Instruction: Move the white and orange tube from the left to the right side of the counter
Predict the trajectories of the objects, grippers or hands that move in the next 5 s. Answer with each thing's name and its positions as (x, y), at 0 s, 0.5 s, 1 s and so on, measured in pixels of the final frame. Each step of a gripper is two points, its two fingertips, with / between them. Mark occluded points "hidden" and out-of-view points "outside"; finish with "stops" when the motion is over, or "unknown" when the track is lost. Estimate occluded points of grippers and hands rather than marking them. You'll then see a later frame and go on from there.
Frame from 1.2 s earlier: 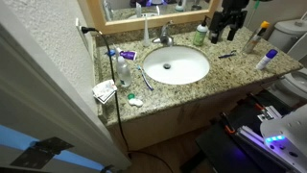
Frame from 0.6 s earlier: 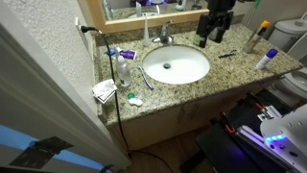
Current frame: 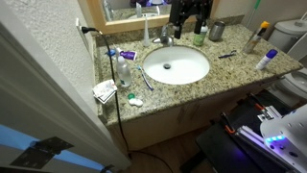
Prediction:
white and orange tube: (119, 57) (119, 57) (119, 57) (119, 57) (119, 57) (119, 57) (119, 56) (119, 53) (119, 51) (136, 34) (159, 12)
gripper: (196, 33)/(178, 37) (166, 37)/(146, 40) (162, 37)/(142, 40) (139, 41)/(119, 45) (135, 41)/(116, 45) (131, 43)/(113, 45) (129, 48)/(112, 49) (123, 50)/(115, 51) (118, 48)/(118, 48) (133, 9)/(132, 9) outside

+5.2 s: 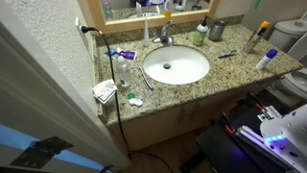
white and orange tube: (169, 3) hidden hidden hidden hidden (261, 0) (272, 7) (270, 16) (262, 26) (257, 30) (253, 32)
gripper: outside outside outside outside outside outside outside (280, 1)/(280, 1) (268, 18)/(268, 17) (264, 22)/(264, 22) (259, 25)/(259, 24)

